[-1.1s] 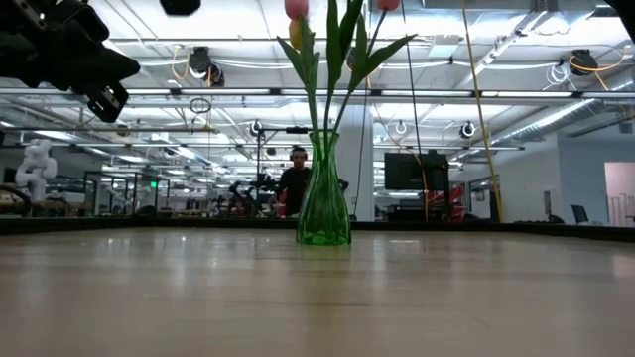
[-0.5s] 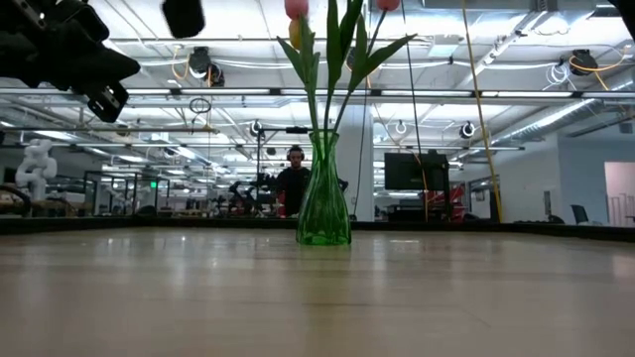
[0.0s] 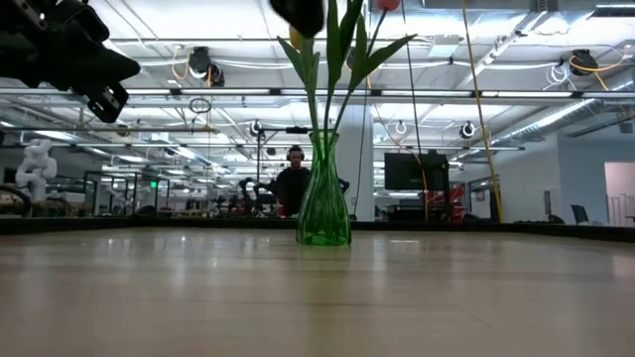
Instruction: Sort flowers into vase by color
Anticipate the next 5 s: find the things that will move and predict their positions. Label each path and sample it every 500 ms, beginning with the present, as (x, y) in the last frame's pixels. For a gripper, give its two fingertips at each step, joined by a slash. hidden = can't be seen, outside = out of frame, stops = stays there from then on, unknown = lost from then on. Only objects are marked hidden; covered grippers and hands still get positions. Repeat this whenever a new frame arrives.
robot's left gripper: (137, 72)/(135, 69) (137, 72)/(135, 69) (137, 72)/(135, 69) (137, 72)/(135, 69) (139, 72)/(137, 70) (157, 66)/(156, 64) (166, 67)/(164, 66) (162, 73)/(161, 71) (163, 104)/(161, 103) stops
robot's right gripper: outside outside (426, 47)/(426, 47) (490, 110)/(490, 110) (484, 105)/(484, 105) (485, 101)/(485, 101) (489, 102)/(489, 102) (489, 102)/(489, 102) (490, 107)/(490, 107) (496, 112)/(496, 112) (496, 112)/(496, 112)

